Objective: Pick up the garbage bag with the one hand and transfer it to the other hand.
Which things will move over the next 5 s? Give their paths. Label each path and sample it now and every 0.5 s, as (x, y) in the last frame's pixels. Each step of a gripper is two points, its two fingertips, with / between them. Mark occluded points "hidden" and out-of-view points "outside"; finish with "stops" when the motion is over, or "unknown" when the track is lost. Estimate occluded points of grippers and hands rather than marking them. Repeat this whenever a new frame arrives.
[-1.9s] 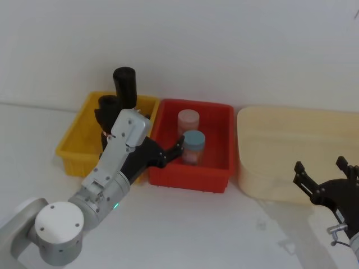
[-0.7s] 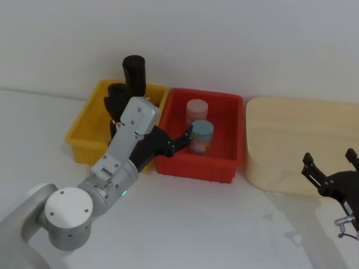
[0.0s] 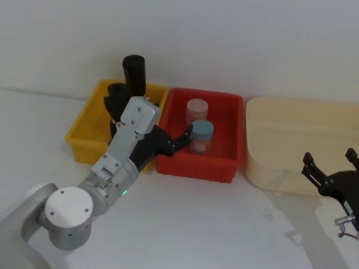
black garbage bag roll: (121, 114) (121, 114) (121, 114) (121, 114) (121, 114) (121, 114) (121, 114) (125, 114) (127, 114) stops
left gripper: (156, 106)/(191, 127) (129, 98)/(164, 119) (101, 90)/(137, 110) (73, 82)/(111, 101) (73, 88)/(108, 101) (93, 92)/(124, 105) (115, 89)/(141, 103) (127, 87)/(151, 101) (131, 86)/(153, 99) (133, 87)/(152, 98) (136, 88)/(150, 96)
right gripper: (308, 156)/(351, 152) (286, 136)/(325, 132) (264, 117)/(299, 112) (242, 97)/(273, 92) (234, 91)/(265, 87) (237, 89)/(268, 86) (251, 86)/(280, 84) (262, 88)/(291, 87) (264, 88)/(292, 88) (263, 89)/(290, 89) (261, 90)/(287, 90)

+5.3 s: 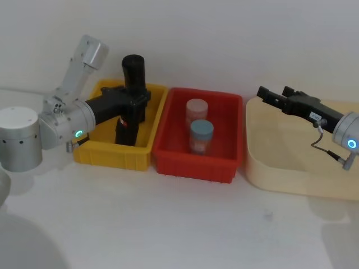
left gripper: (137, 88)/(149, 95) (137, 88)/(148, 95) (137, 88)/(148, 95) (137, 87)/(148, 95) (137, 87)/(148, 94) (137, 86)/(148, 93) (137, 85)/(148, 92) (137, 85)/(148, 92) (137, 85)/(148, 92) (137, 86)/(148, 92) (137, 80)/(148, 87)
right gripper: (260, 91)/(286, 90) (241, 98)/(267, 93) (221, 106)/(248, 96) (206, 114)/(233, 103) (198, 121)/(225, 109) (195, 124)/(222, 112) (193, 127)/(219, 115) (191, 130)/(217, 117) (190, 131)/(213, 119) (191, 130)/(209, 120) (189, 125)/(207, 115)

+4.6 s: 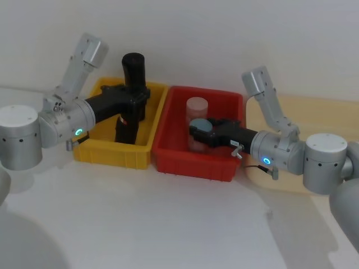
black garbage bag roll: (130, 114) (130, 110) (131, 106) (141, 74) (174, 52) (226, 54) (290, 72) (324, 87) (335, 92) (339, 94) (339, 94)
small jar with blue lid: (199, 136) (197, 132) (194, 127) (207, 93) (254, 69) (319, 89) (349, 105) (354, 106) (350, 140) (347, 165) (347, 165)
left gripper: (137, 86)/(148, 92) (137, 79)/(148, 86) (136, 71)/(148, 79) (144, 35)/(158, 42) (176, 8)/(189, 15) (229, 7)/(242, 14) (298, 24)/(311, 31) (348, 41)/(352, 48) (358, 48)/(358, 56) (358, 52)/(358, 59) (358, 52)/(358, 59)
right gripper: (191, 130)/(209, 120) (189, 124)/(207, 113) (187, 118)/(205, 106) (200, 82)/(221, 72) (248, 59)/(272, 50) (315, 78)/(341, 73) (348, 94)/(358, 90) (349, 92)/(358, 86) (343, 88)/(358, 79) (339, 86)/(358, 75) (336, 85)/(358, 73)

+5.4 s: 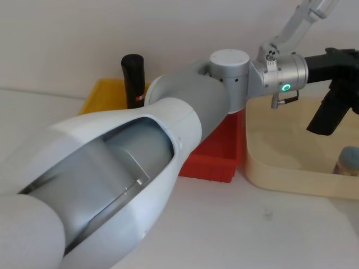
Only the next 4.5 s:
black garbage bag roll: (339, 94) (333, 95) (326, 92) (323, 92) (320, 91) (320, 91) (321, 93) (333, 111) (337, 129) (332, 141)
left gripper: (358, 52)/(358, 59) (358, 51)/(358, 59) (358, 49)/(358, 57) (358, 49)/(358, 57) (358, 49)/(358, 57) (358, 49)/(358, 57) (358, 50)/(358, 64) (358, 50)/(358, 76) (358, 50)/(358, 82) (358, 50)/(358, 82)
right gripper: (333, 85)/(358, 72) (324, 84)/(347, 71) (323, 82)/(337, 72) (322, 83)/(332, 72) (320, 83)/(329, 73) (320, 83)/(329, 73) (320, 85)/(329, 75) (328, 86)/(347, 74) outside outside

